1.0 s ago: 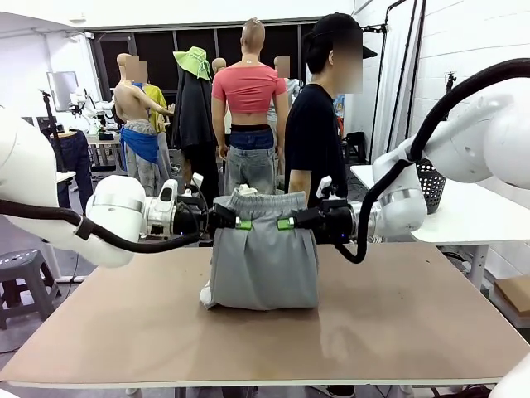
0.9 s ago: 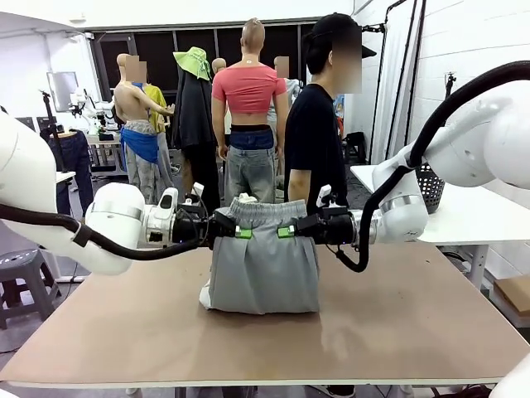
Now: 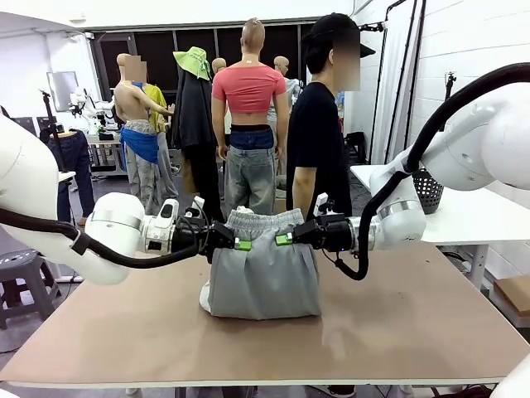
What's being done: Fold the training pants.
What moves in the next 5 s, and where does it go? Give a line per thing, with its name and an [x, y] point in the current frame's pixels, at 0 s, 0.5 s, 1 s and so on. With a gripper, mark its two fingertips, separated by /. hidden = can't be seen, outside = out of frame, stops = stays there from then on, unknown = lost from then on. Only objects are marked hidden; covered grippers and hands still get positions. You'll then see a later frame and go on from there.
light gray training pants: [262, 268] [262, 283] [261, 283] [261, 282] [261, 282] [261, 280] [261, 278] [261, 278] [261, 280] [261, 283] [261, 284]
robot's left gripper: [251, 247]/[251, 249] [251, 269]/[250, 271] [250, 259]/[249, 261] [250, 261]/[250, 263] [251, 260]/[250, 262] [250, 260]/[249, 261] [250, 255]/[249, 257] [250, 253]/[249, 255] [251, 258]/[250, 260] [250, 259]/[248, 265] [242, 255]/[235, 273]
robot's right gripper: [275, 244]/[275, 242] [275, 266]/[275, 264] [273, 257]/[272, 255] [270, 258]/[270, 256] [270, 258]/[270, 256] [267, 255]/[267, 253] [267, 251]/[267, 249] [267, 249]/[267, 247] [268, 254]/[268, 252] [271, 258]/[269, 252] [287, 261]/[281, 243]

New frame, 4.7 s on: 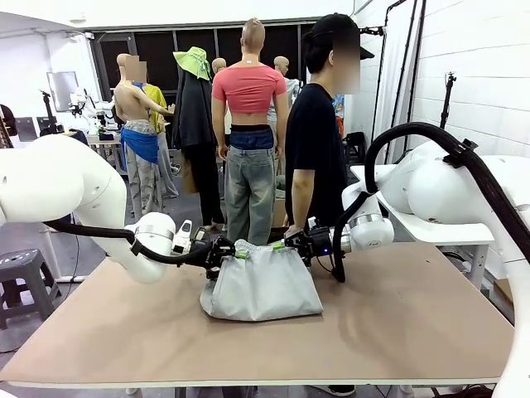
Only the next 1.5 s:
robot's left gripper: [247, 258]/[243, 269] [236, 252]/[227, 275] [203, 238]/[193, 263] [198, 229]/[187, 254]
robot's right gripper: [276, 259]/[273, 248] [301, 260]/[290, 240] [325, 244]/[308, 225] [327, 242]/[310, 223]

